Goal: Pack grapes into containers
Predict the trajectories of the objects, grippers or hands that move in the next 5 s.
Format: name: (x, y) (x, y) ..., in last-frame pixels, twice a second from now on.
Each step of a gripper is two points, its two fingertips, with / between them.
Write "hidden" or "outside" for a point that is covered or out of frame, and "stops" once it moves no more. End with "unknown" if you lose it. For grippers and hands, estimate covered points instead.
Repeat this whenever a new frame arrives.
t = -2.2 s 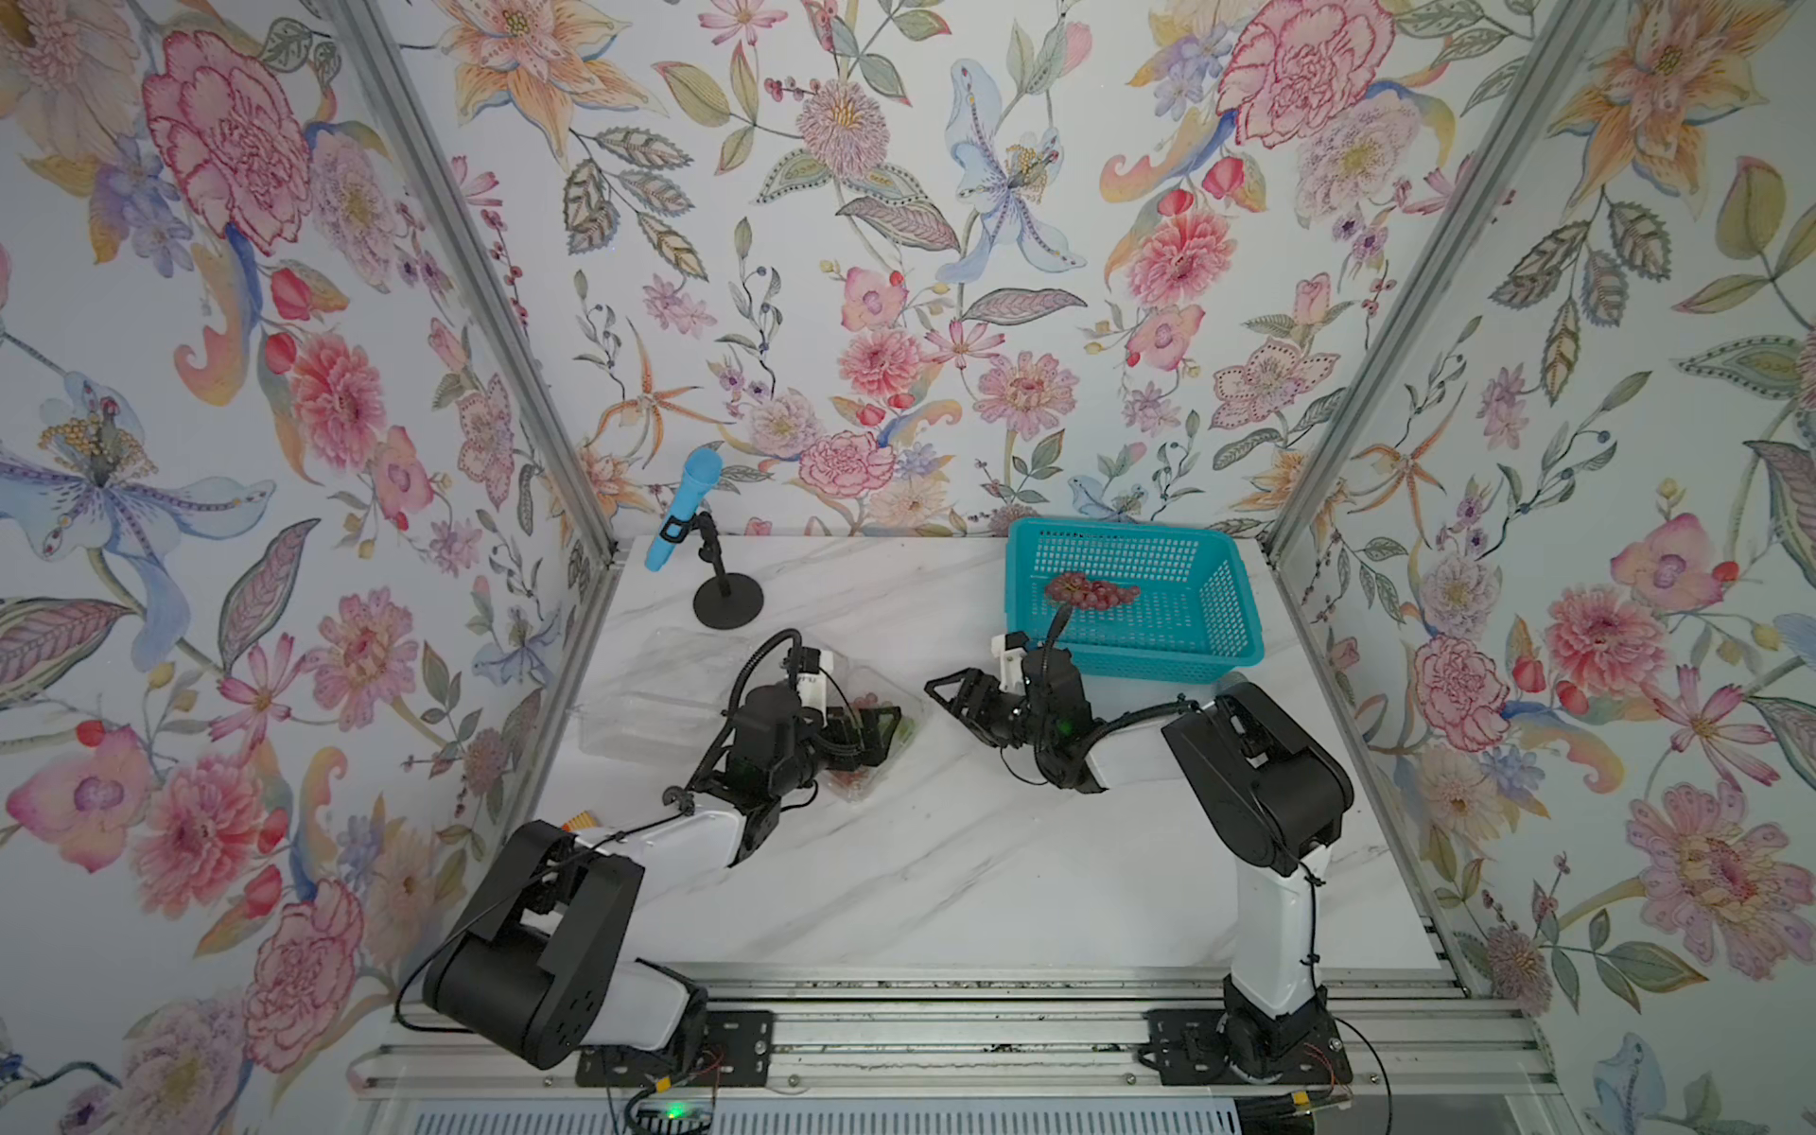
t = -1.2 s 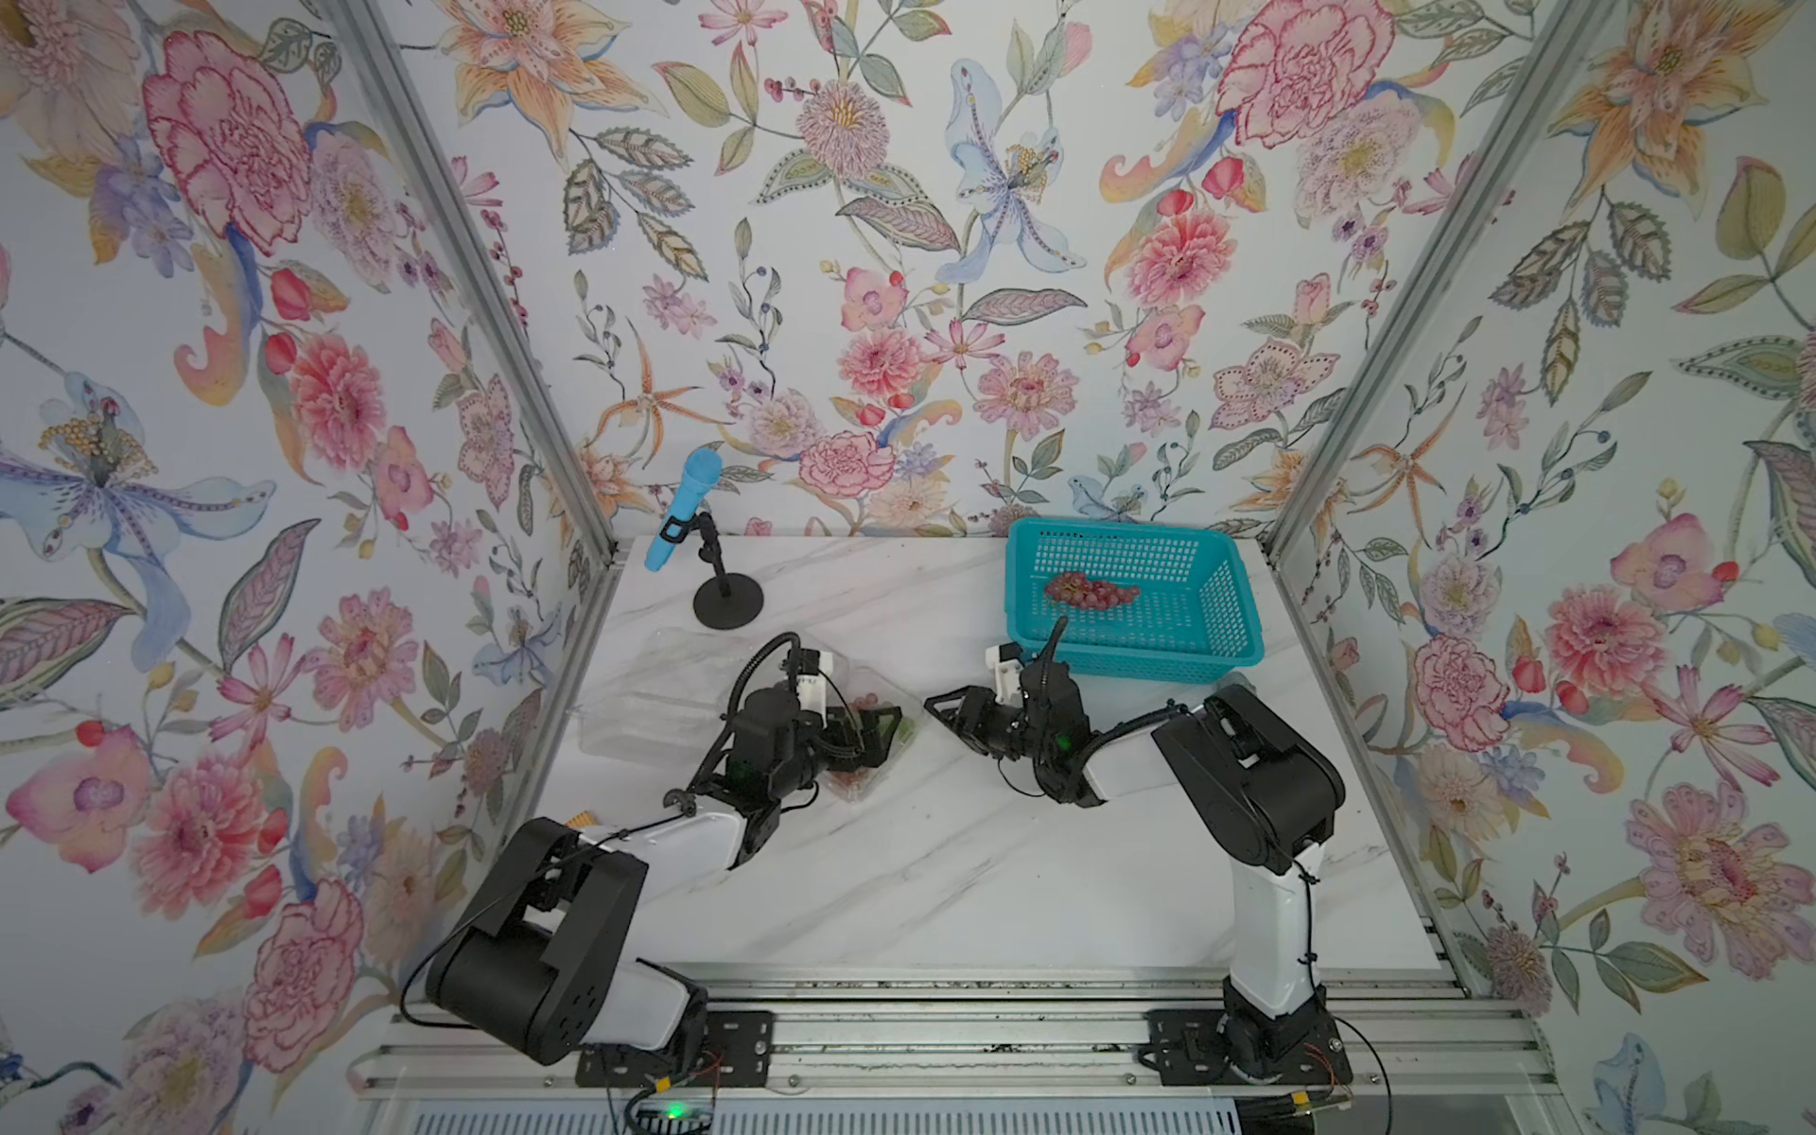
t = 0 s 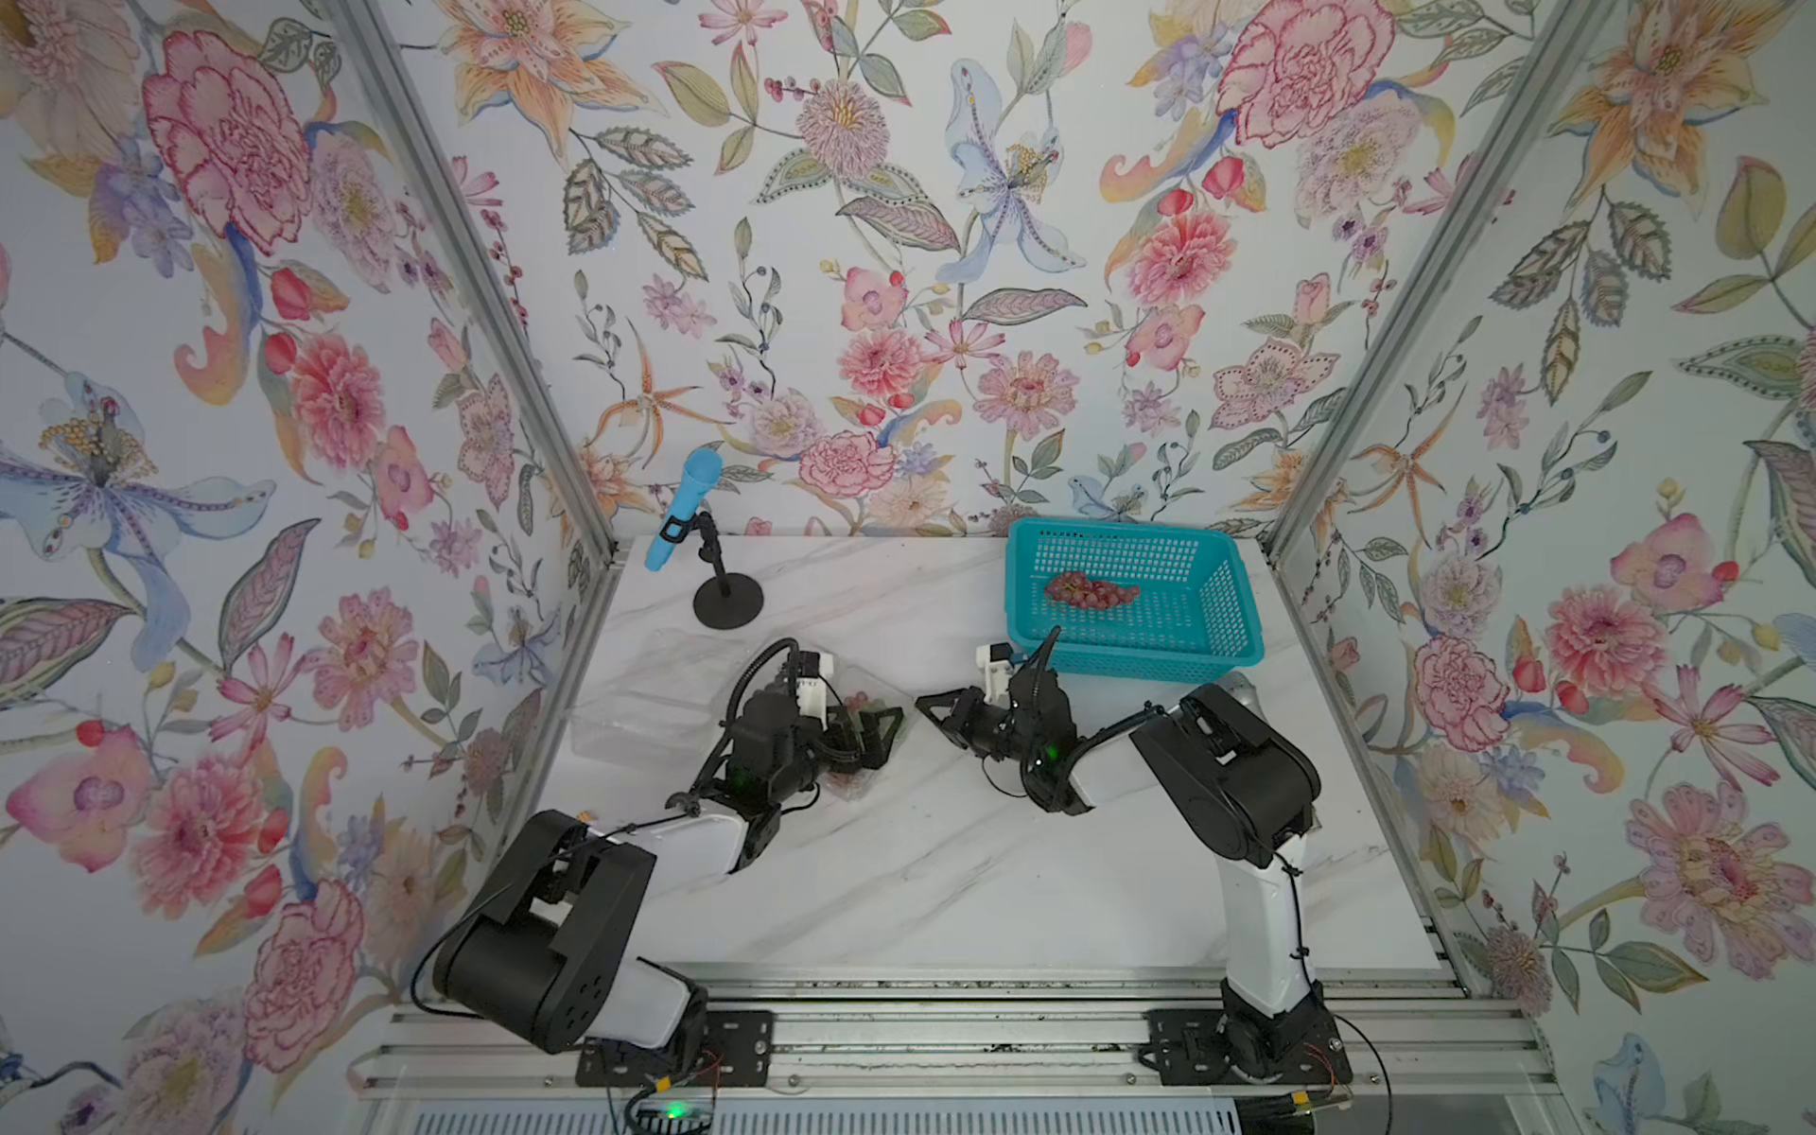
robot's left gripper: (846, 711)/(900, 714) (847, 712)/(900, 715) (848, 712)/(902, 714) (873, 715)/(926, 721) (888, 708)/(942, 715) (872, 704)/(929, 712) (854, 716)/(912, 721) stops

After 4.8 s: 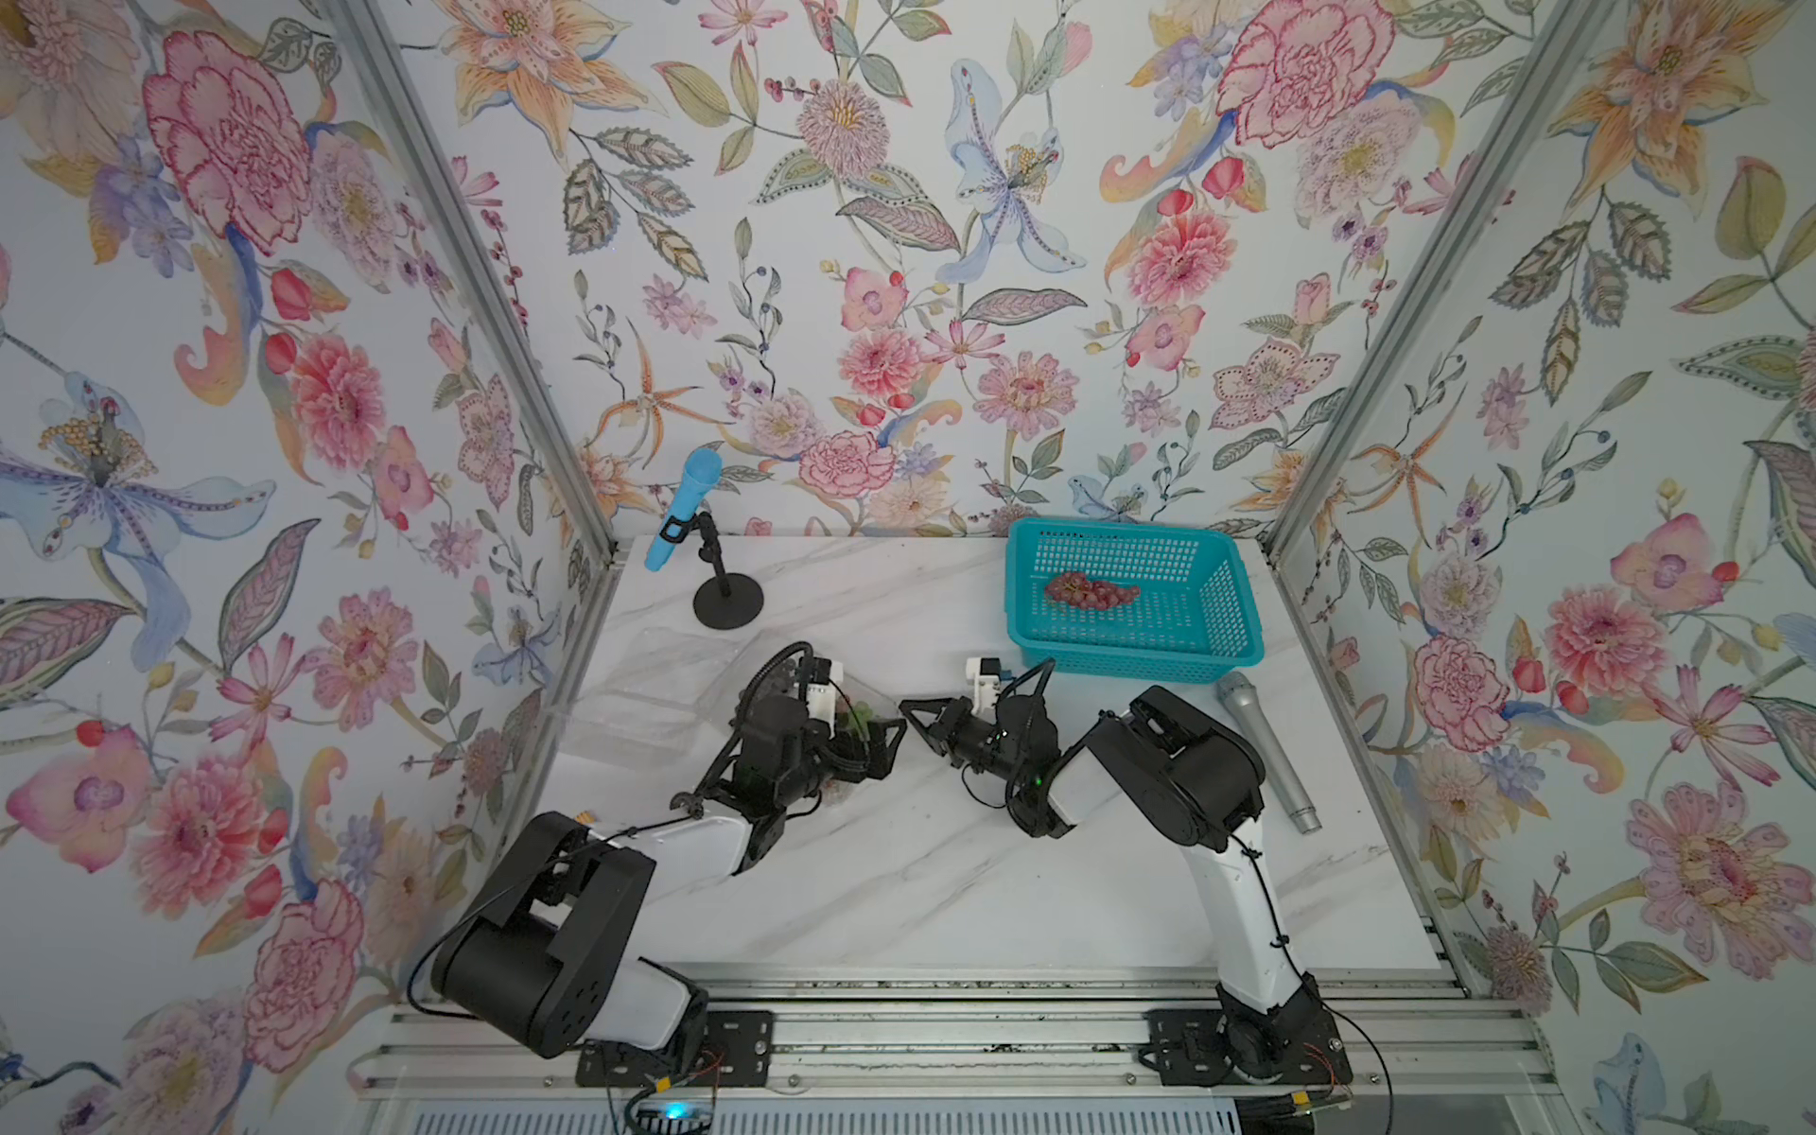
clear clamshell with green and red grapes: (848, 741) (847, 742) (843, 746) (847, 742) (863, 727) (901, 694) (930, 667) (924, 667) (918, 667) stops
clear clamshell with dark grapes: (780, 681) (780, 681) (780, 681) (780, 681) (780, 679) (780, 676) (780, 672) (779, 671) (778, 670) (782, 663) (804, 628)
robot's left gripper: (847, 718)/(903, 725) (846, 718)/(902, 724) (809, 667)/(871, 670) (761, 743)/(821, 729) (798, 757)/(852, 741) (863, 692)/(913, 679) (863, 641)/(914, 631) (783, 630)/(844, 620) (739, 723)/(801, 705) (744, 734)/(805, 716) (773, 665)/(831, 651)
robot's right gripper: (901, 706)/(902, 708) (906, 711)/(908, 715) (910, 703)/(934, 723) (903, 708)/(939, 724) (903, 716)/(940, 732) (920, 687)/(957, 709) (938, 628)/(974, 658) (911, 662)/(953, 685) (914, 684)/(959, 701) (921, 673)/(963, 694) (912, 659)/(953, 682)

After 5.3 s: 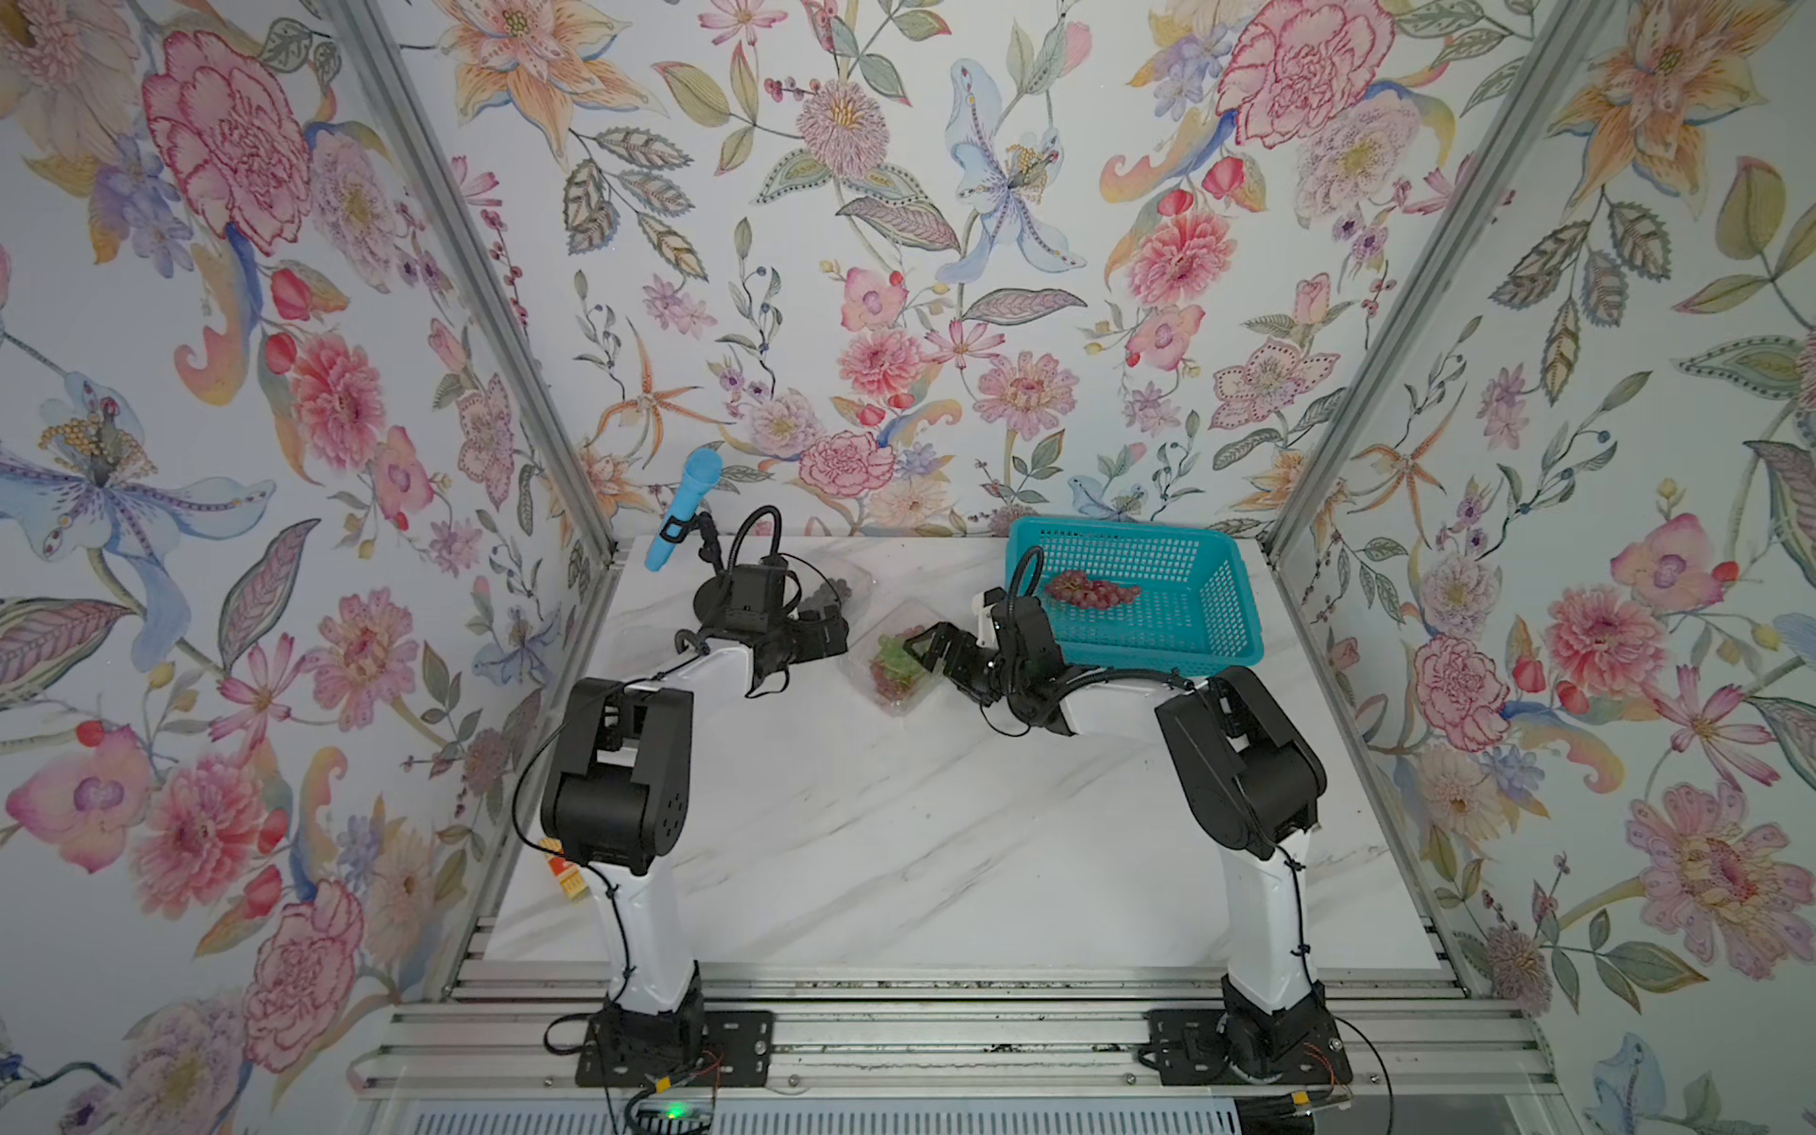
clear clamshell with green and red grapes: (902, 667) (899, 658) (897, 653) (899, 650) (899, 650) (901, 648) (908, 638) stops
clear hinged plastic clamshell: (633, 704) (633, 704) (633, 704) (648, 714) (691, 733) (762, 735) (796, 722) (823, 713) stops
robot's left gripper: (790, 639)/(847, 627) (780, 635)/(840, 624) (696, 650)/(767, 638) (631, 708)/(703, 689) (705, 761)/(769, 743) (825, 724)/(884, 713) (891, 702)/(947, 694) (896, 685)/(952, 678) (874, 714)/(934, 716) (874, 695)/(936, 704) (875, 680)/(938, 702)
robot's right gripper: (906, 645)/(945, 671) (899, 666)/(940, 692) (873, 660)/(913, 684) (890, 677)/(931, 697) (915, 683)/(954, 705) (967, 688)/(1005, 715) (987, 683)/(1025, 710) (1003, 683)/(1042, 708) (1022, 649)/(1069, 672) (1082, 596)/(1138, 619) (1095, 590)/(1152, 610)

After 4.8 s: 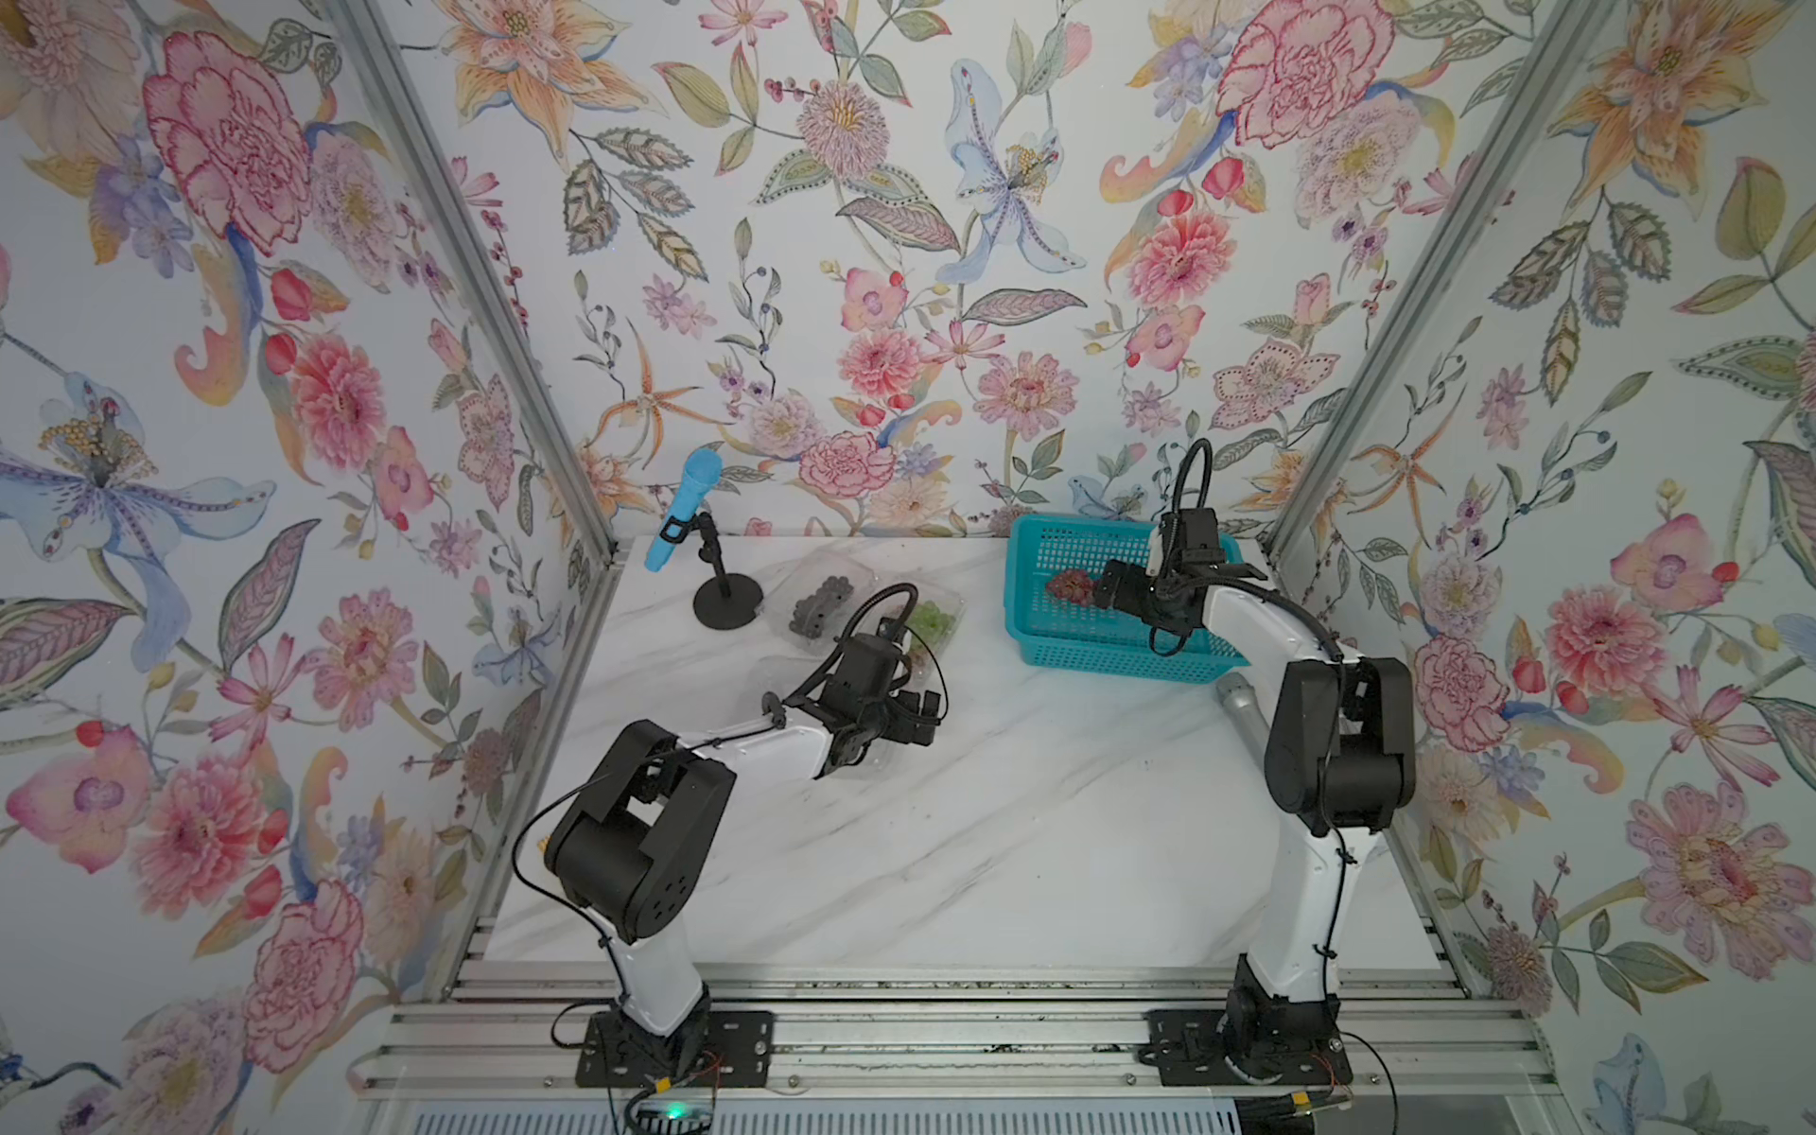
clear hinged plastic clamshell: (812, 712) (809, 712) (809, 712) (809, 712) (809, 712) (809, 713) (809, 715) (810, 718) (811, 723) (834, 738) (860, 740)
red grape bunch: (1087, 590) (1087, 590) (1086, 592) (1084, 599) (1082, 606) (1075, 593) (1002, 576) (930, 627) (857, 693) (871, 747) (899, 749)
robot's left gripper: (875, 692)/(937, 707) (872, 655)/(937, 677) (888, 613)/(955, 636) (897, 616)/(963, 640) (897, 614)/(964, 638) (880, 608)/(949, 630) (814, 629)/(884, 637) (772, 661)/(842, 662) (748, 685)/(818, 683) (753, 693)/(822, 690) (758, 697)/(826, 693)
robot's right gripper: (1096, 591)/(1153, 611) (1092, 594)/(1145, 615) (1087, 584)/(1132, 610) (1089, 575)/(1109, 595) (1095, 586)/(1102, 594) (1103, 571)/(1111, 578) (1033, 543)/(1043, 549) (873, 572)/(885, 574) (827, 657)/(841, 658) (876, 725)/(891, 726) (885, 696)/(912, 697)

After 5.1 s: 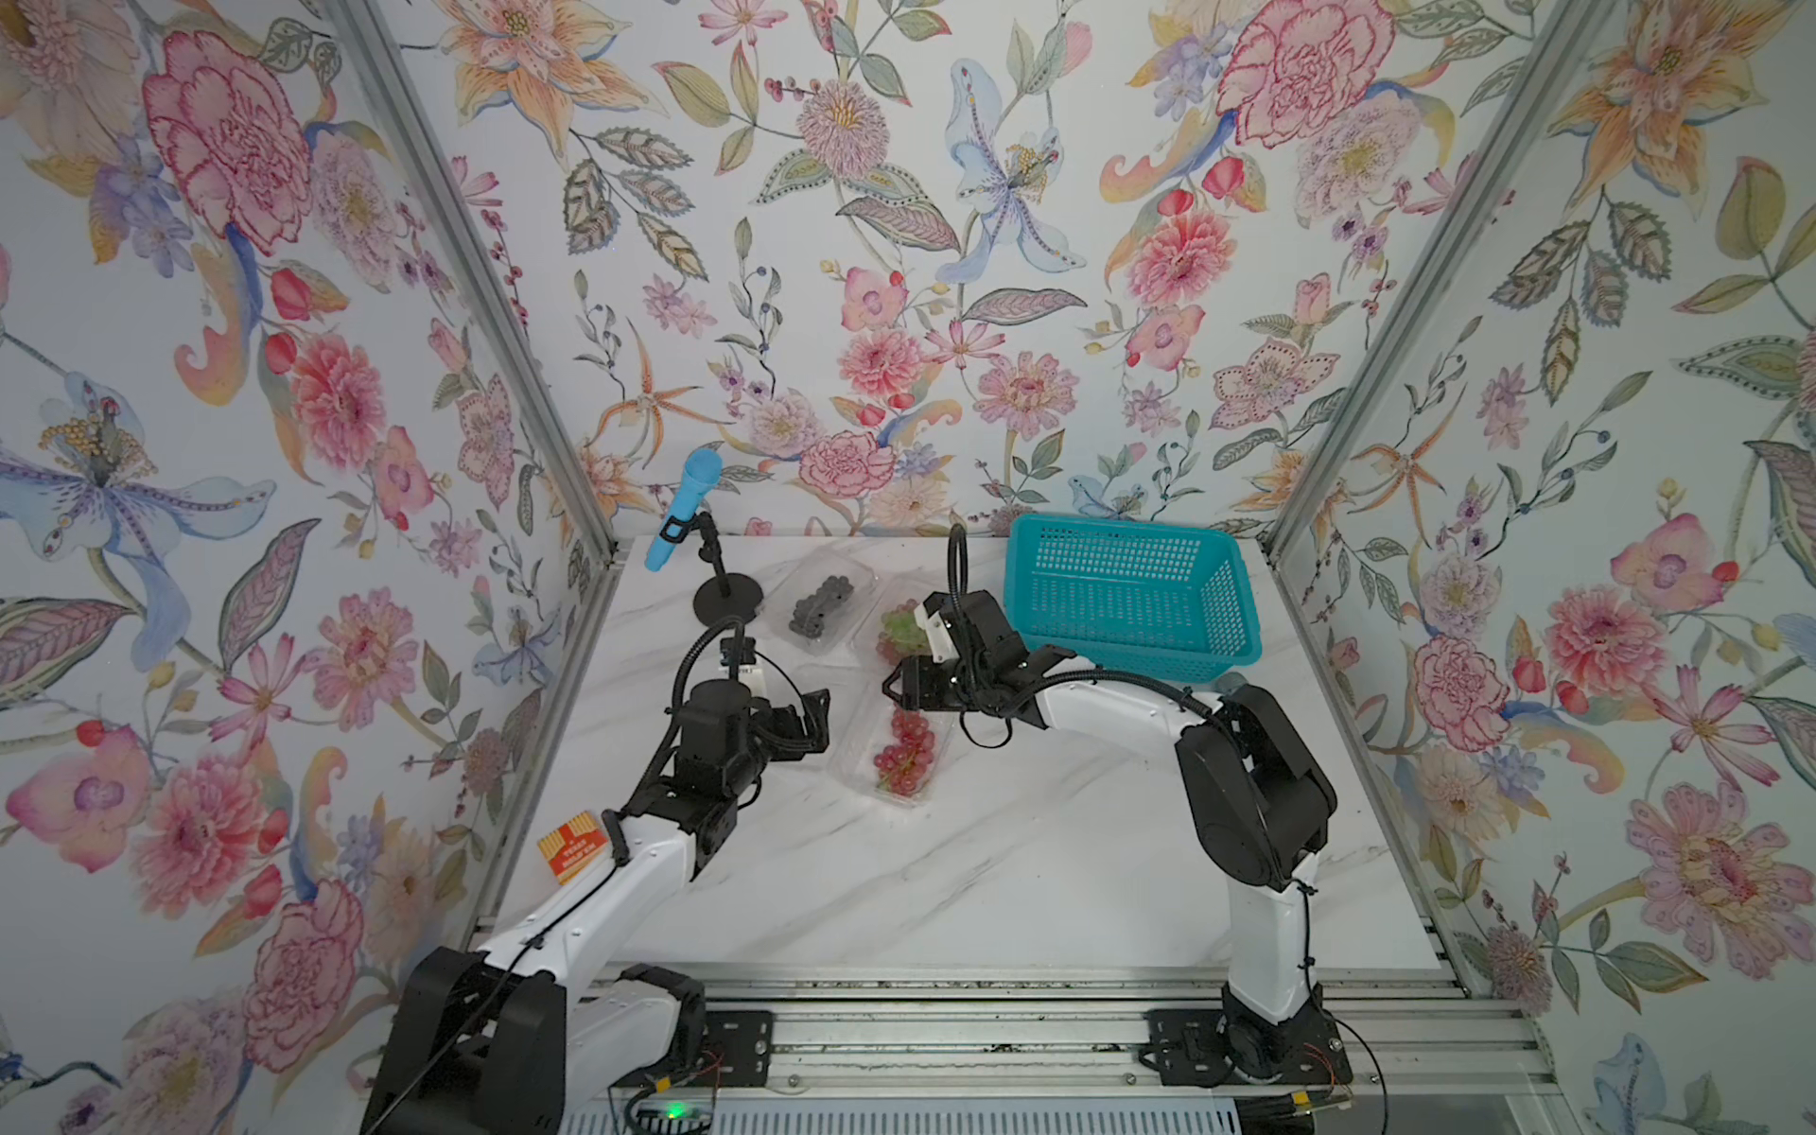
clear hinged plastic clamshell: (866, 741) (866, 741) (866, 741) (867, 742) (873, 748) (893, 742) (891, 720) stops
red grape bunch: (905, 749) (905, 749) (905, 749) (907, 747) (917, 749) (944, 737) (943, 719) stops
robot's left gripper: (759, 699)/(826, 695) (753, 700)/(818, 693) (752, 702)/(814, 690) (752, 710)/(814, 698) (752, 708)/(814, 696) (762, 701)/(817, 687) (777, 687)/(825, 674) (797, 684)/(836, 672) (804, 690)/(844, 678) (816, 700)/(854, 689) (822, 686)/(860, 678)
robot's right gripper: (883, 688)/(913, 689) (921, 703)/(977, 707) (930, 740)/(962, 748) (938, 721)/(951, 724) (949, 719)/(951, 720) (976, 711)/(977, 711) (970, 685)/(971, 685) stops

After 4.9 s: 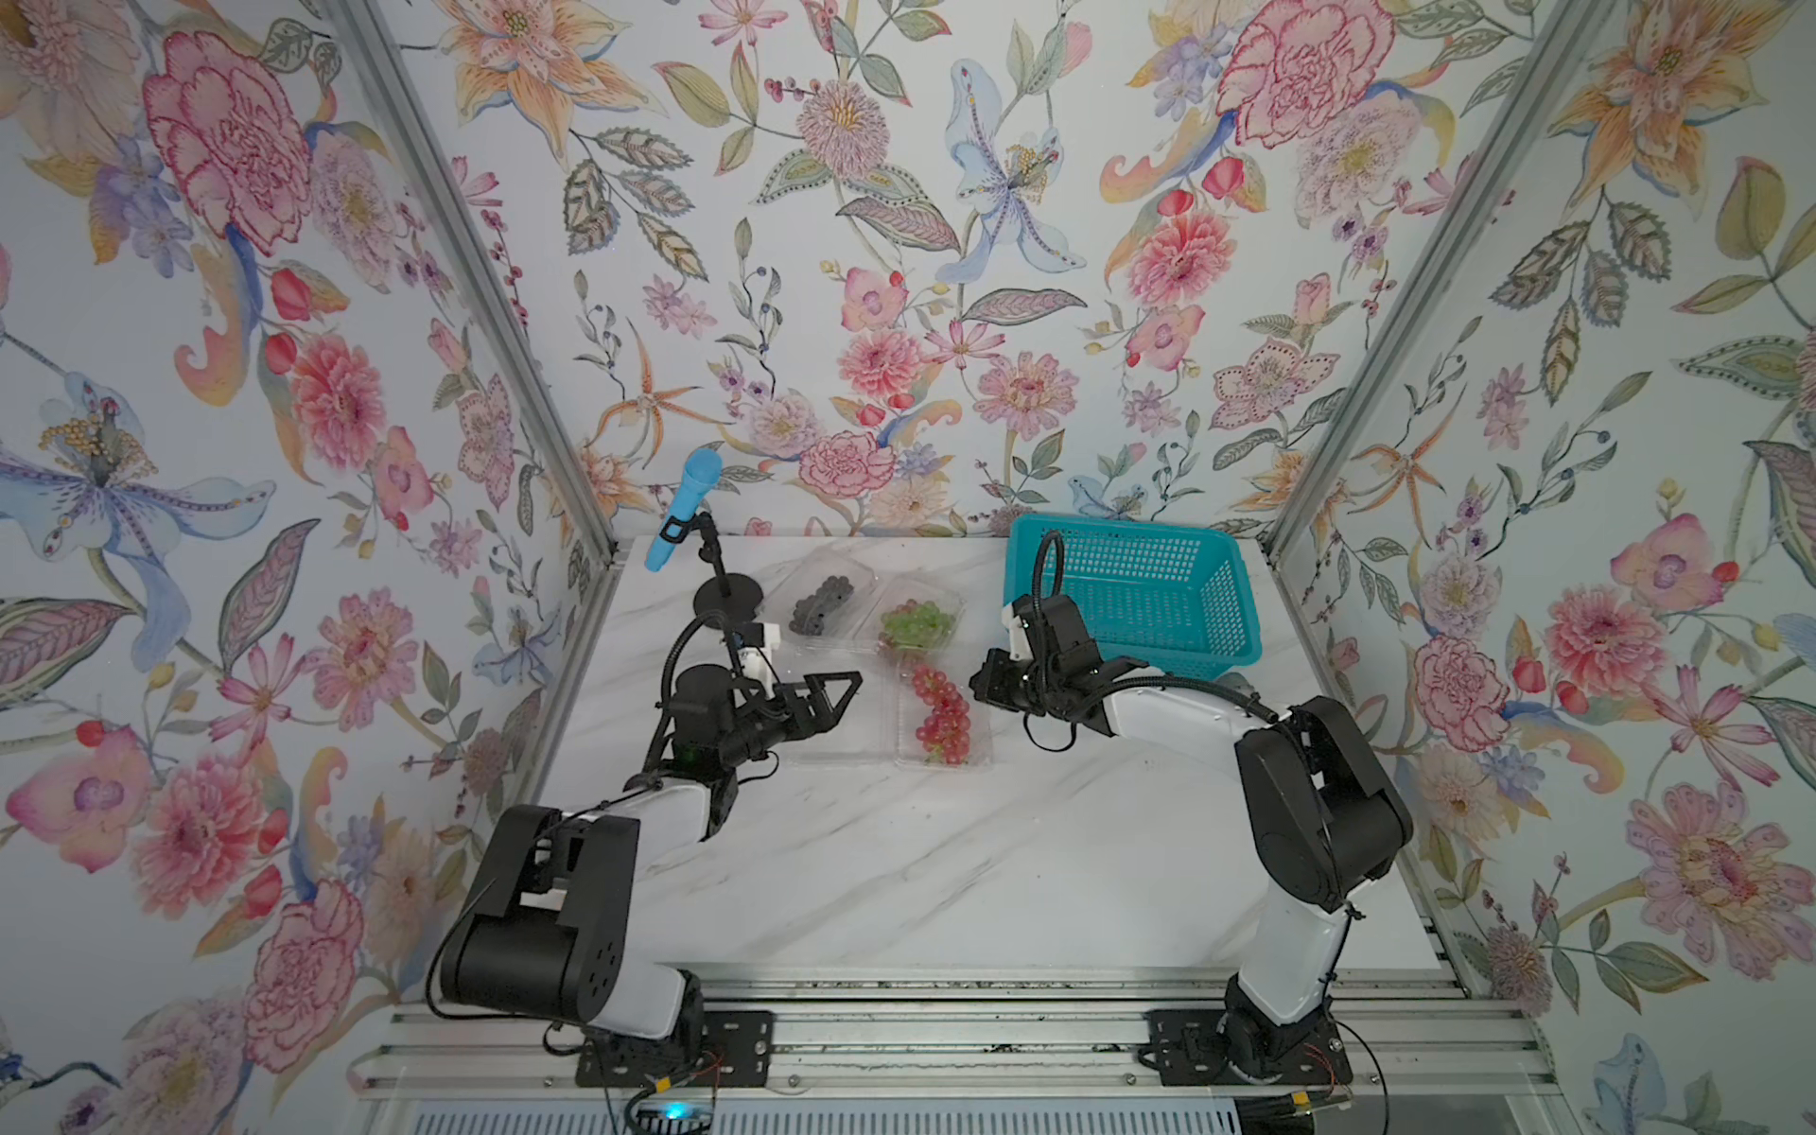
clear hinged plastic clamshell: (891, 715) (897, 729) (897, 726) (902, 732) (910, 733) (918, 734) (931, 741) (934, 746) (934, 749) (926, 755) (919, 761)
red grape bunch: (939, 715) (945, 732) (931, 729) (936, 735) (937, 737) (939, 739) (939, 743) (939, 746) (939, 749) (930, 755) (921, 761)
robot's left gripper: (822, 686)/(861, 679) (840, 689)/(880, 683) (857, 674)/(899, 672) (874, 667)/(919, 667) (880, 662)/(928, 659) (892, 658)/(942, 654) (936, 678)/(988, 676) (955, 683)/(1005, 681) (954, 713)/(1002, 710) stops
robot's right gripper: (970, 682)/(971, 682) (968, 696)/(969, 696) (945, 689)/(961, 695) (940, 702)/(971, 715) (937, 692)/(978, 713) (941, 693)/(986, 718) (955, 697)/(995, 722) (991, 691)/(1028, 718) (1005, 687)/(1034, 711) (989, 692)/(1005, 709) (969, 681)/(978, 691)

